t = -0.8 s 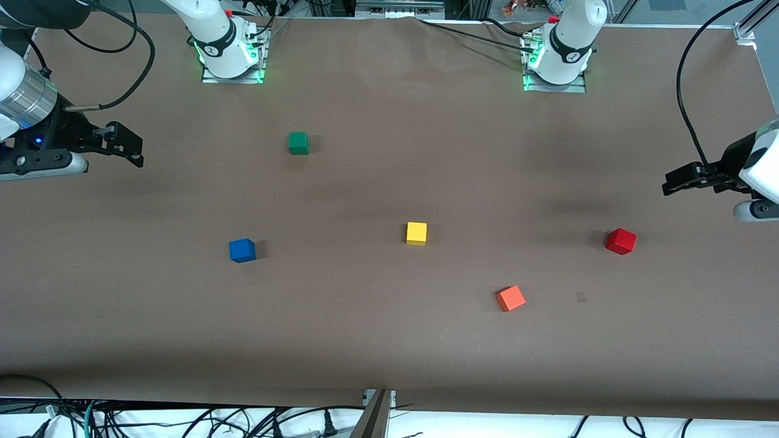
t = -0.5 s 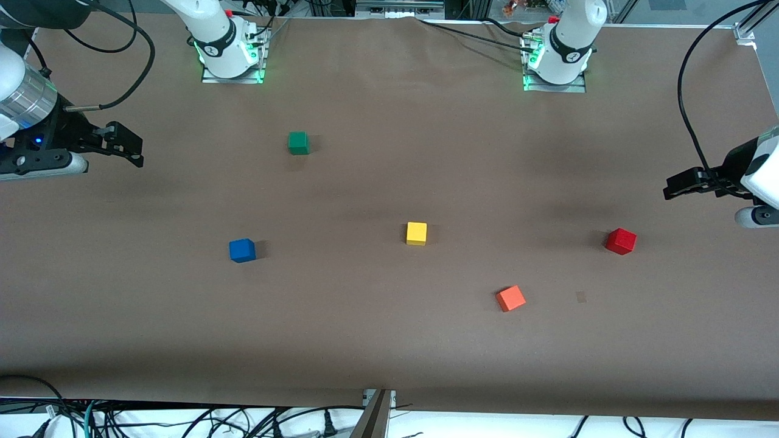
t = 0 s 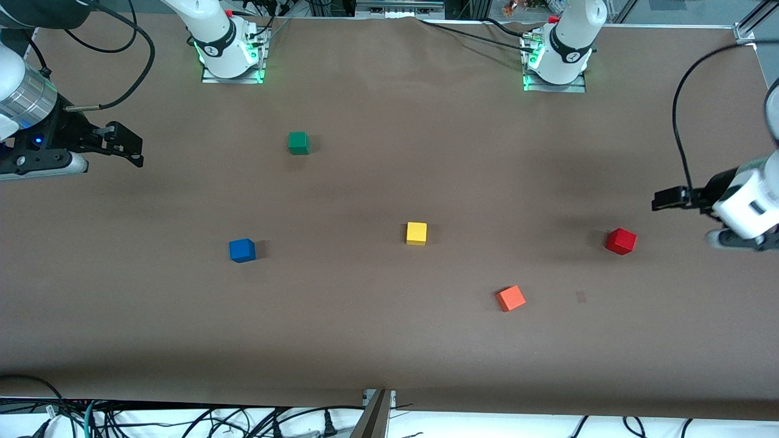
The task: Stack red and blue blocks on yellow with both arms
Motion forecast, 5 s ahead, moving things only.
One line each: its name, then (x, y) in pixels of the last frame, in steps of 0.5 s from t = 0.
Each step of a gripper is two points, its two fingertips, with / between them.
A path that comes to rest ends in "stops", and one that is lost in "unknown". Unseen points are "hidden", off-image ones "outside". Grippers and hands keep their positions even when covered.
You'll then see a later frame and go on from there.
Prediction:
red block: (621, 241) (621, 241) (621, 241) (604, 241) (562, 240) (521, 238) (482, 233) (443, 228) (416, 225) stops
blue block: (242, 251) (242, 251) (242, 251) (242, 251) (242, 251) (244, 248) (248, 241) (253, 234) (268, 226) (307, 217) (346, 208)
robot's left gripper: (654, 207)/(699, 210) (627, 239)/(662, 253) (613, 233)/(643, 249) (610, 230)/(631, 240) (580, 238)/(600, 245) (476, 218)/(498, 221) (410, 206)/(431, 208) (408, 213)/(428, 214) (404, 216)/(424, 218) (405, 221)/(428, 222) (440, 251)/(479, 246)
robot's right gripper: (89, 168)/(139, 164) (93, 163)/(143, 158) (114, 165)/(161, 158) (170, 211)/(209, 202) (212, 252)/(245, 243) (223, 263)/(253, 255) (232, 257)/(251, 252) (226, 247)/(246, 242) (259, 231)/(281, 228) (294, 216)/(316, 216) (326, 211)/(348, 212)

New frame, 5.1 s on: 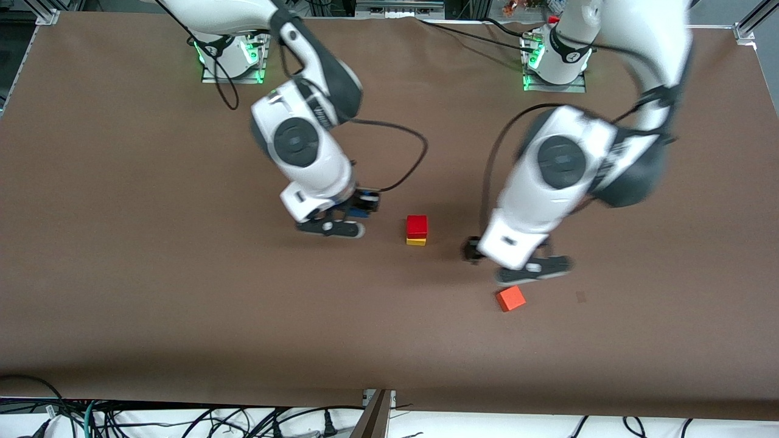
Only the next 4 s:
blue block: (358, 206) (413, 198) (416, 207) (416, 212) stops
robot's left gripper: (475, 260)/(516, 252) (629, 256)/(678, 251) (685, 241)/(737, 237) (680, 228)/(730, 223) (669, 205)/(717, 200) (655, 187)/(703, 182) (664, 186)/(711, 181) (659, 187)/(705, 183) (659, 189)/(706, 185)
robot's right gripper: (348, 209)/(369, 211) (403, 200)/(423, 203) (402, 213)/(423, 215) (407, 224)/(428, 225) (406, 224)/(427, 224) (399, 223)/(430, 223) (376, 222)/(414, 226) (296, 199)/(338, 205) (184, 169)/(228, 169)

